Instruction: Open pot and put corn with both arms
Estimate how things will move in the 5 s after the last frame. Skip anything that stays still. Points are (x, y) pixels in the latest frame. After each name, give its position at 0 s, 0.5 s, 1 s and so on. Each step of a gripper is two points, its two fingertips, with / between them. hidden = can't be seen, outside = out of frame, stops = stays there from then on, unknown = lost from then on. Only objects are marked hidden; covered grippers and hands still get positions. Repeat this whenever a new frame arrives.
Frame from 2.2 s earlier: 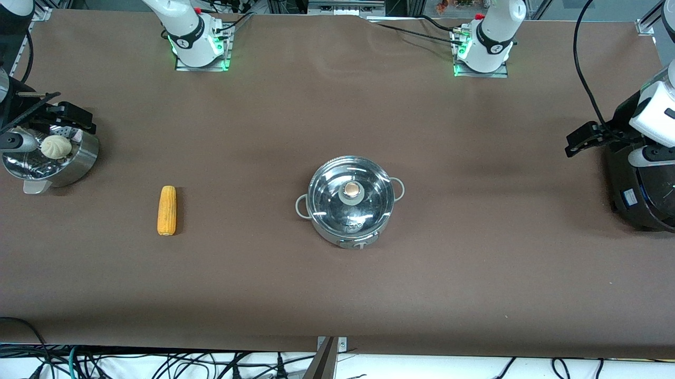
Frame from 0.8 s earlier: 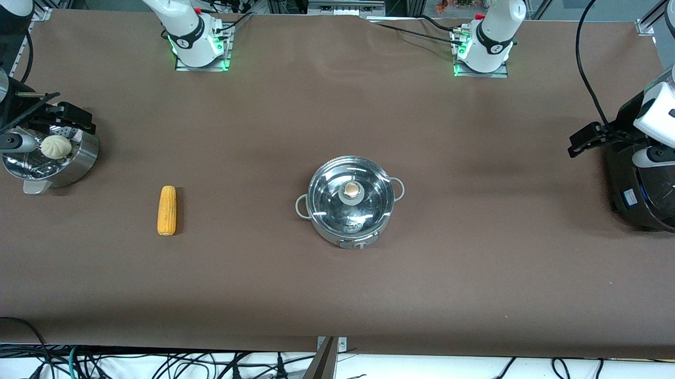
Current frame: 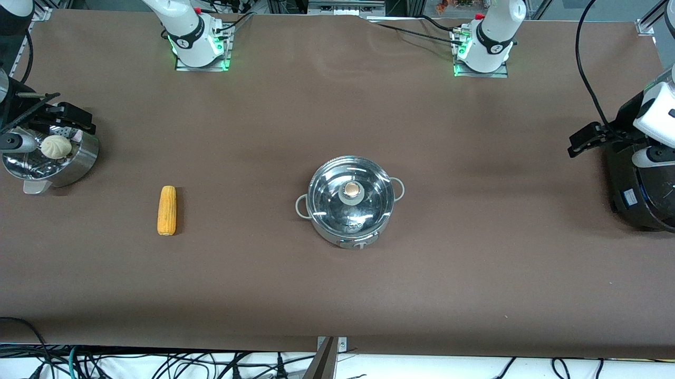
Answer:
robot's right gripper: (50, 131)/(92, 131) (46, 134)/(88, 135) (51, 138)/(93, 138) (52, 139)/(94, 139) (53, 139)/(94, 139) (52, 141)/(93, 141) stops

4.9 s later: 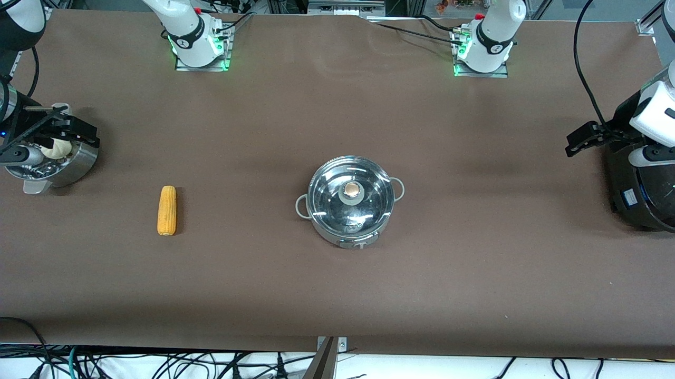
robot's left gripper: (569, 152)/(610, 149) (568, 152)/(610, 149) (568, 152)/(609, 149) (561, 160)/(601, 157) (458, 162)/(497, 159) (388, 194)/(421, 187) (344, 192)/(373, 184) (339, 194)/(367, 185) (339, 195)/(367, 187) (343, 195)/(360, 190) (343, 195)/(359, 191)
robot's right gripper: (54, 145)/(96, 144) (54, 145)/(96, 145) (55, 145)/(97, 145) (59, 148)/(101, 147) (61, 150)/(102, 149) (70, 162)/(109, 161) (94, 188)/(129, 186) (124, 208)/(155, 206) (140, 215)/(169, 213) (147, 219)/(175, 218) (155, 215)/(181, 214)

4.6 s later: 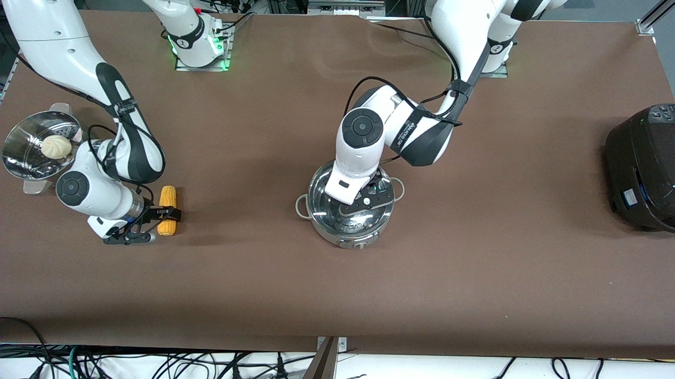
yellow corn cob: (167, 211) (167, 211) (167, 211) (160, 212) (174, 212) (235, 202) (304, 194) (338, 195) (347, 198) (348, 203) (348, 206)
glass pot lid with knob: (350, 195) (362, 192) (373, 190) (447, 189) (510, 179) (517, 181) (504, 192) stops
robot's left gripper: (343, 195)/(359, 191) (343, 195)/(359, 191) (357, 184)/(375, 180) (437, 191)/(457, 191) (526, 171)/(544, 173) (515, 178)/(531, 179) (502, 190)/(517, 191) (498, 190)/(521, 192) (516, 190)/(546, 192) (565, 168)/(601, 169) (580, 155)/(620, 153)
robot's right gripper: (149, 220)/(177, 218) (156, 214)/(182, 213) (164, 213)/(176, 212) (157, 215)/(170, 214) (159, 216)/(173, 215) (228, 205)/(244, 204) (302, 199)/(317, 197) (335, 197)/(349, 194) (340, 200)/(354, 198) (336, 199)/(365, 194) (310, 190)/(343, 185)

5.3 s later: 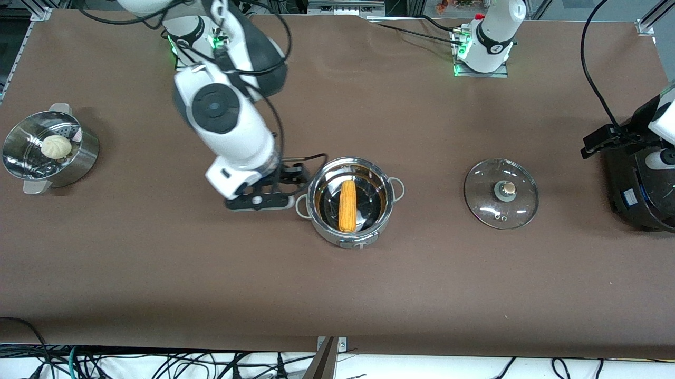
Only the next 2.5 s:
robot's left gripper: (584, 154)/(625, 152) (572, 154)/(613, 153) (567, 154)/(609, 153) (568, 150)/(609, 149) stops
robot's right gripper: (259, 187)/(295, 185) (164, 193)/(201, 198) (68, 170)/(108, 175) (60, 145)/(101, 152) (56, 133)/(98, 138) (58, 137)/(99, 141)

